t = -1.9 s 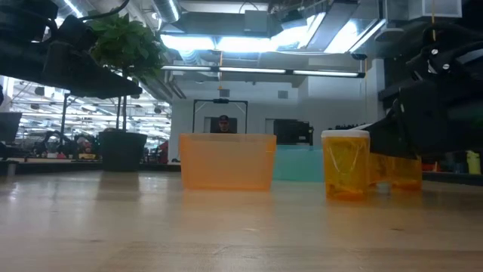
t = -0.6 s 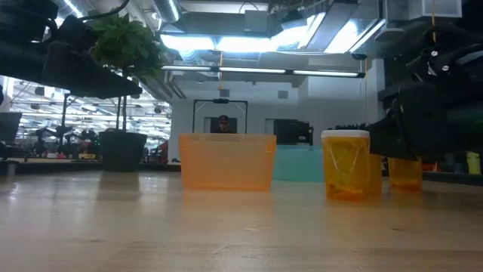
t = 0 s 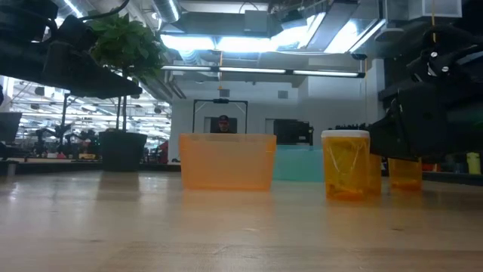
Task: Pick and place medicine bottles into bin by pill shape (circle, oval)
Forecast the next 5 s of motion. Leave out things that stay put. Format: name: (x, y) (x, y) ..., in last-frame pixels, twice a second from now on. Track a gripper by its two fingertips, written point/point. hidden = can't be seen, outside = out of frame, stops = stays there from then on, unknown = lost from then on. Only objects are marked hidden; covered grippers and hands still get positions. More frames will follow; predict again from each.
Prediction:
robot's right gripper: (339, 145)/(353, 149) (338, 138)/(352, 141) (332, 78)/(348, 87) outside (362, 1)/(349, 30) (419, 17)/(372, 45) (381, 36)/(349, 44) (370, 48)/(332, 61) (380, 122)/(328, 117) (368, 134)/(321, 131) (366, 160)/(318, 152)

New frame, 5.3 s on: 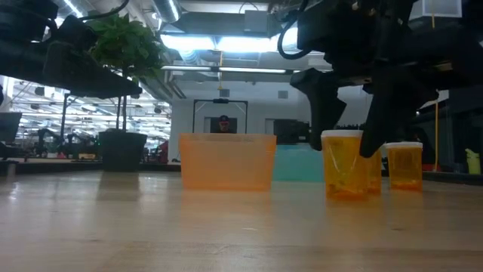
amber pill bottle with white cap: (346, 165) (330, 131) (289, 134) (249, 138) (226, 145) (228, 159) stops
robot's right gripper: (361, 157)/(316, 150) (337, 128)/(310, 124) (259, 71)/(247, 71) (230, 130)/(224, 128) (225, 141)/(220, 139) (224, 145)/(218, 143) (230, 117)/(223, 121) (314, 70)/(298, 86) (368, 81)/(346, 90) (387, 117)/(362, 122) (399, 128)/(364, 134)

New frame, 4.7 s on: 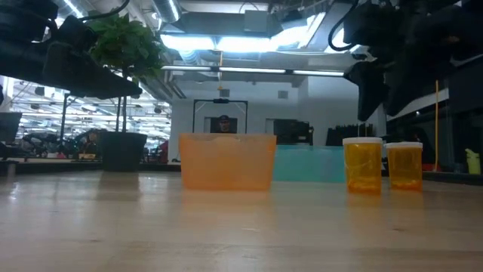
amber pill bottle with white cap: (363, 165) (363, 165) (363, 165) (361, 165) (301, 109) (243, 92) (218, 136) (218, 151) (219, 161) stops
robot's right gripper: (388, 115)/(362, 120) (399, 149)/(363, 149) (371, 154)/(339, 151) (364, 162)/(340, 158) (305, 86)/(291, 88) (239, 94)/(232, 95) (213, 131)/(207, 129) (211, 136)/(206, 133) (239, 108)/(232, 109) (344, 67)/(332, 74) (438, 100)/(433, 104)

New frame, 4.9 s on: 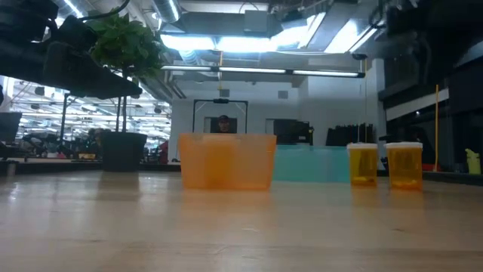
amber pill bottle with white cap: (405, 166) (405, 166) (400, 166) (396, 166) (364, 128) (331, 89) (298, 83) (265, 125) (245, 151) (246, 155) (246, 161)
robot's right gripper: (426, 89)/(418, 93) (460, 148)/(449, 153) (408, 163)/(399, 160) (392, 174)/(384, 169) (393, 171)/(387, 169) (364, 108)/(359, 117) (270, 73)/(268, 79) (240, 136)/(240, 137) (236, 153)/(238, 152) (239, 155)/(242, 153) (239, 118)/(242, 121)

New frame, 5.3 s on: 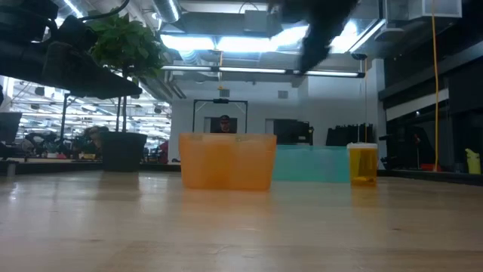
amber pill bottle with white cap: (363, 165) (363, 165) (363, 165) (361, 164) (342, 141) (316, 118) (258, 94) (256, 116) (255, 139) (253, 161) (253, 161)
robot's right gripper: (293, 67)/(291, 79) (414, 112)/(407, 114) (379, 164)/(375, 160) (354, 154)/(355, 152) (350, 160)/(351, 158) (306, 92)/(307, 99) (250, 83)/(252, 89) (242, 133)/(244, 134) (239, 148)/(241, 147) (233, 125)/(237, 128) (258, 70)/(261, 81)

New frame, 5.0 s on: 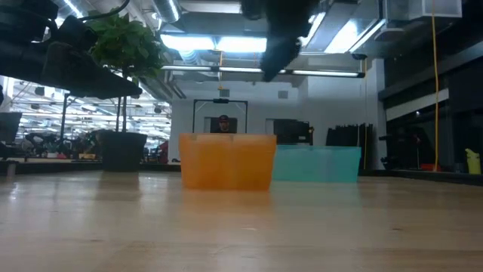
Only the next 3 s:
robot's right gripper: (258, 70)/(261, 81) outside/(332, 20) (390, 34)/(372, 55) (410, 60)/(385, 74) (411, 64)/(385, 70) stops

